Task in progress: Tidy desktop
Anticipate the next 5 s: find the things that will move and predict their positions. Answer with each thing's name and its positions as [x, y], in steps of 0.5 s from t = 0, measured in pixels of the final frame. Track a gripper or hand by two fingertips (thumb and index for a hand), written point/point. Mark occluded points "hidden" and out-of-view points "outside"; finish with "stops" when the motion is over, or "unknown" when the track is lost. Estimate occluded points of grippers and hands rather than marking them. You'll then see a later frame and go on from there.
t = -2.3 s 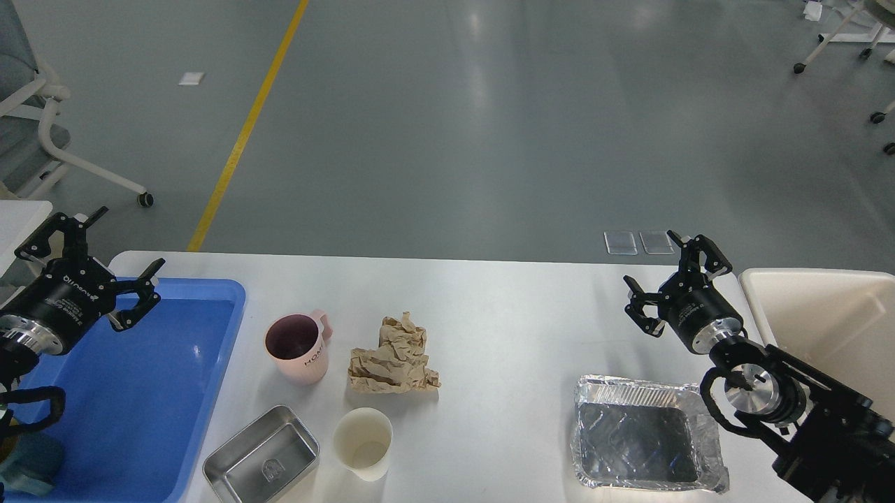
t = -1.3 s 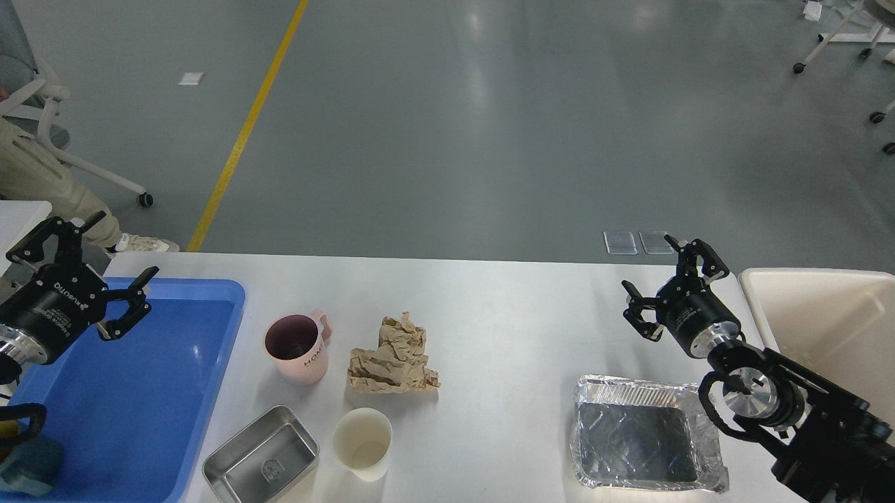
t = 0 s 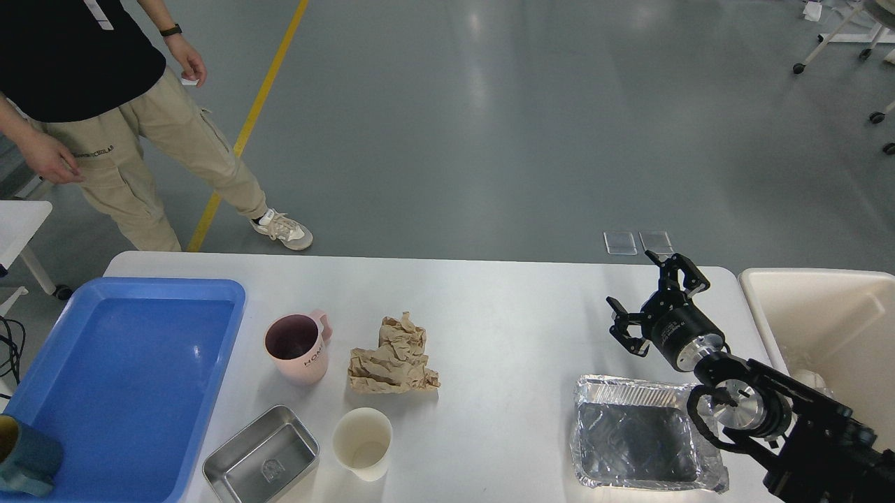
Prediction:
pink mug: [298, 348] [298, 348] [298, 348] [298, 348] [298, 348] [298, 348] [298, 348] [301, 350] [310, 355] [300, 337] [239, 306]
hand on the left: [77, 165]/[80, 180] [104, 140]/[106, 154] [126, 127]/[124, 140] [117, 131]/[116, 144] [113, 129]/[115, 142] [117, 128]/[118, 140] [120, 128]/[119, 141] [121, 129]/[120, 142] [126, 131]/[125, 144] stops
hand on the right: [187, 74]/[200, 85] [222, 80]/[232, 93] [232, 84]/[242, 97] [228, 86]/[237, 99] [225, 86]/[232, 99] [222, 83]/[230, 97] [222, 80]/[230, 94] [222, 79]/[231, 93] [224, 78]/[232, 92] [230, 81]/[239, 95] [233, 84]/[243, 98]
robot's left gripper: outside [8, 275]/outside [22, 286]/outside [96, 297]/[43, 320] [201, 274]/[152, 282] [295, 290]/[250, 282] [281, 324]/[239, 306] [294, 333]/[266, 321] [296, 343]/[292, 340] [282, 333]/[281, 332] [219, 271]/[218, 271]
robot's right gripper: [644, 250]/[610, 292] [646, 252]/[611, 294] [648, 252]/[613, 295] [647, 249]/[612, 292] [638, 243]/[603, 285] [635, 236]/[600, 278] [637, 229]/[601, 271] [639, 227]/[603, 270] [645, 227]/[609, 269] [642, 231]/[607, 274] [637, 234]/[603, 277]

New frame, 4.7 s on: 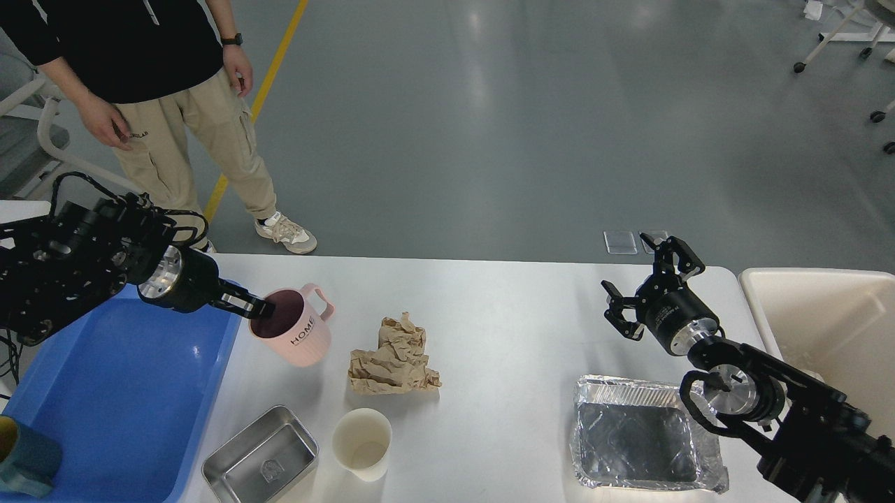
pink mug: [292, 326] [206, 294] [90, 339] [72, 374] [79, 402] [106, 414] [108, 435] [131, 450] [113, 451] [118, 443] [118, 443]
robot's left gripper: [269, 302]/[268, 302] [165, 279]/[164, 278] [57, 322]/[55, 321] [19, 374]/[16, 373] [57, 382]/[54, 381] [86, 395]/[83, 394] [89, 414]/[84, 412] [120, 421]/[83, 407] [155, 361]/[114, 357] [144, 194]/[112, 220] [127, 247]/[89, 282]
robot's right gripper: [639, 232]/[604, 275] [637, 233]/[603, 276] [632, 235]/[597, 278] [633, 238]/[599, 281] [637, 230]/[602, 274] [639, 220]/[604, 263] [644, 214]/[609, 257] [646, 208]/[610, 252] [644, 209]/[609, 253] [635, 216]/[603, 261] [638, 219]/[607, 264]

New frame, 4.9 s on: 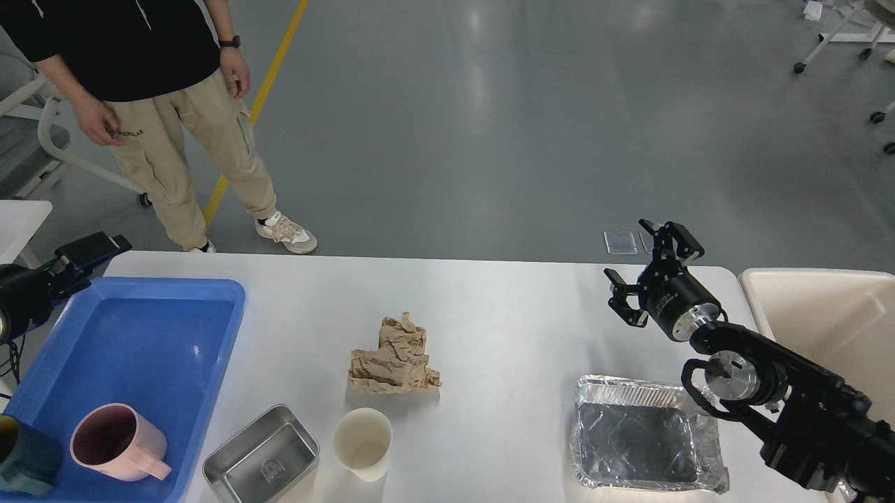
small steel tray: [262, 456] [262, 456] [262, 456] [262, 456] [262, 456] [262, 456] [262, 456] [262, 456] [262, 458] [264, 438] [236, 378]
hand on the right: [229, 85]/[238, 98] [231, 87]/[239, 99] [229, 85]/[238, 99] [229, 85]/[238, 98] [229, 84]/[238, 98] [229, 84]/[237, 98] [227, 85]/[235, 99] [228, 85]/[237, 99] [229, 85]/[238, 99] [201, 39]/[209, 46] [194, 57]/[204, 71]
robot's left gripper: [123, 239]/[85, 274] [105, 349]/[56, 384] [7, 411]/outside [20, 395]/outside [141, 393]/[87, 374] [238, 410]/[199, 379] [266, 425]/[239, 398] [259, 435]/[253, 428] [245, 437]/[244, 436] [248, 418]/[248, 418] [219, 358]/[219, 357]
robot's right gripper: [639, 218]/[607, 263] [629, 232]/[601, 278] [630, 233]/[603, 279] [627, 233]/[599, 279] [623, 231]/[596, 276] [618, 224]/[590, 269] [621, 218]/[592, 263] [631, 215]/[602, 261] [629, 214]/[600, 260] stops

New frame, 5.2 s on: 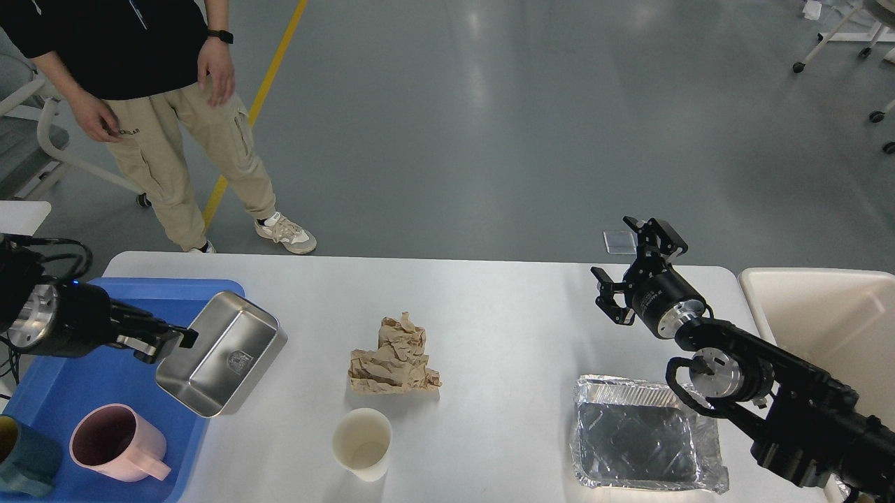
small steel tray: [220, 354] [129, 283] [43, 297] [16, 316] [45, 330] [87, 339] [119, 345] [131, 351] [138, 354] stops
hand on the left: [118, 129]/[115, 141] [120, 127]/[117, 140] [120, 129]/[117, 141] [117, 128]/[114, 141] [96, 130]/[94, 143] [67, 134]/[66, 148] outside outside outside outside outside
hand on the right: [201, 84]/[213, 105] [230, 78]/[240, 92] [229, 83]/[238, 95] [228, 84]/[236, 97] [209, 94]/[217, 109] [185, 104]/[195, 118] [194, 92]/[203, 106] [191, 93]/[201, 108] [194, 93]/[204, 107] [208, 85]/[217, 100] [259, 67]/[266, 81]
robot's left gripper: [186, 323]/[185, 322] [94, 269]/[92, 268] outside outside [14, 327]/[11, 327] [50, 332]/[47, 331] [95, 337]/[91, 336] [122, 337]/[92, 330] [142, 321]/[89, 321] [162, 266]/[124, 294] [136, 184]/[151, 234]
robot's right gripper: [623, 216]/[594, 262] [614, 211]/[584, 258] [611, 212]/[582, 259] [609, 213]/[580, 259] [609, 217]/[581, 263] stops

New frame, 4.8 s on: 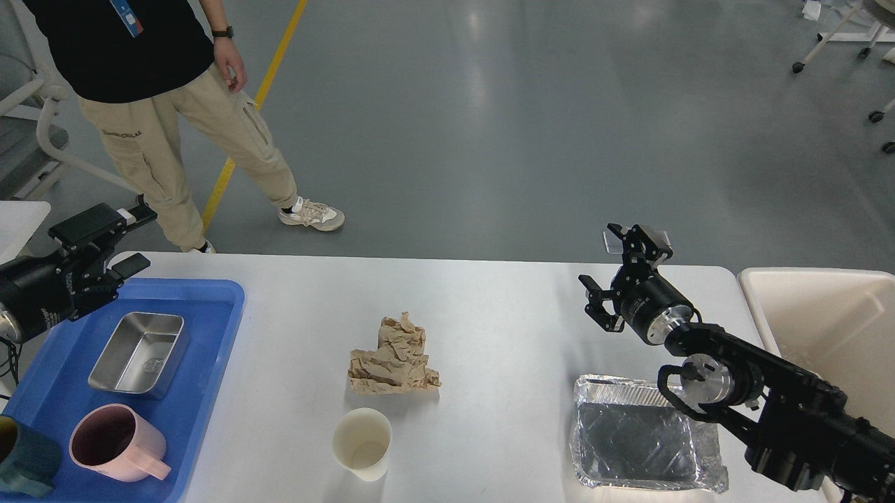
hand on the left: outside [206, 98]/[200, 110] [277, 115]/[276, 127] [326, 101]/[324, 115] [337, 91]/[334, 105] [334, 92]/[331, 106] [334, 92]/[331, 106] [332, 91]/[329, 104] [330, 91]/[329, 103] [332, 92]/[331, 104] [338, 94]/[336, 108]
hand on the right: [225, 77]/[232, 92] [322, 49]/[328, 62] [372, 57]/[375, 72] [439, 67]/[442, 81] [451, 74]/[454, 88] [441, 74]/[443, 88] stops
robot's left gripper: [152, 205]/[147, 251] [111, 156]/[154, 209] [126, 179]/[177, 228] [116, 220]/[175, 260] [132, 241]/[189, 280] [140, 251]/[194, 290] [169, 259]/[219, 301] [181, 257]/[229, 300] [179, 258]/[226, 301] [170, 254]/[216, 298] [162, 251]/[209, 295]
robot's right gripper: [607, 222]/[582, 269] [610, 223]/[586, 270] [609, 223]/[588, 270] [616, 207]/[595, 255] [651, 198]/[630, 248] [744, 237]/[741, 287] [809, 319]/[835, 346] [875, 382]/outside [791, 431]/[828, 456] [744, 447]/[784, 469] [681, 466]/[719, 484]

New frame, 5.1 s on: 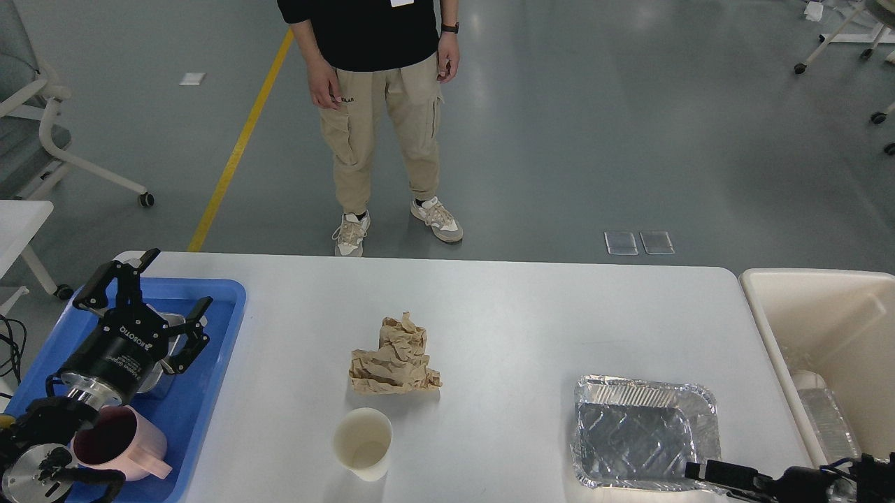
aluminium foil tray: [647, 433] [647, 433] [647, 433] [643, 434] [639, 434] [637, 439] [646, 446] [664, 440] [683, 417] [703, 377] [671, 374]
hand on the left: [340, 95]/[337, 109] [337, 94]/[336, 106] [300, 84]/[299, 97] [282, 98]/[280, 111] [263, 112]/[262, 125] [243, 125]/[243, 137] [220, 133]/[222, 144] [218, 133]/[220, 145] [213, 106]/[216, 119] [200, 47]/[206, 61] [196, 37]/[200, 51]
hand on the right: [441, 70]/[442, 84] [441, 74]/[442, 88] [414, 88]/[419, 102] [396, 108]/[401, 122] [378, 127]/[384, 143] [374, 131]/[378, 145] [356, 128]/[362, 142] [356, 125]/[362, 139] [361, 95]/[363, 114] [366, 31]/[362, 61] [356, 35]/[353, 59]
robot's right gripper: [679, 473]/[717, 490] [679, 458]/[716, 473] [667, 447]/[703, 460] [662, 435]/[699, 446] [664, 424]/[682, 429] [666, 430]/[669, 431] [673, 432]/[673, 432] [684, 424]/[684, 424] [711, 377]/[711, 377] [732, 352]/[739, 354] [703, 314]/[703, 314]

